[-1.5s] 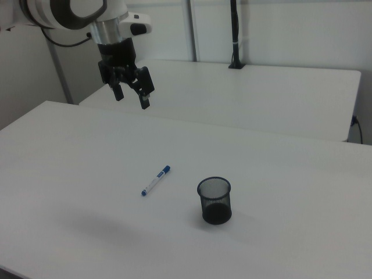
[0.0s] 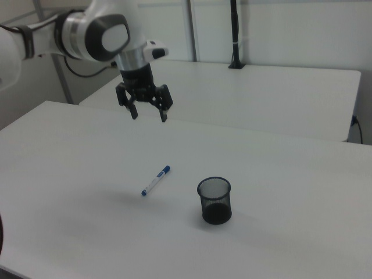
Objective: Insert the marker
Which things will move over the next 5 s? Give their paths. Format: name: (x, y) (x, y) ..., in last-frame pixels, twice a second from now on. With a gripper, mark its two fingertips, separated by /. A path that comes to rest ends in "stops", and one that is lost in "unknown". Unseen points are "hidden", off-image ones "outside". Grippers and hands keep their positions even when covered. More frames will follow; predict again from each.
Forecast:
blue and white marker: (156, 181) (156, 181) (156, 181) (156, 181) (165, 166) (180, 153) (202, 155) (212, 169) (222, 184) (216, 193) (213, 196)
gripper: (164, 120)/(137, 117) (170, 139)/(147, 135) (170, 161)/(152, 157) (170, 174)/(158, 172) (170, 169)/(167, 168) (195, 133)/(191, 132) (213, 139)/(208, 138) (231, 148)/(226, 148) (233, 166)/(228, 165) (233, 170)/(224, 168) (237, 168)/(213, 161)

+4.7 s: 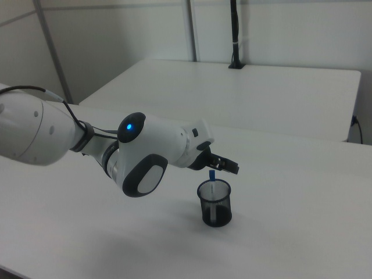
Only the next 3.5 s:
gripper: (236, 170)/(218, 165) (235, 160)/(210, 153) (217, 140)/(189, 131) (175, 118)/(154, 101) (150, 107)/(129, 97) (152, 111)/(127, 109) (152, 110)/(128, 106) (152, 108)/(129, 98)

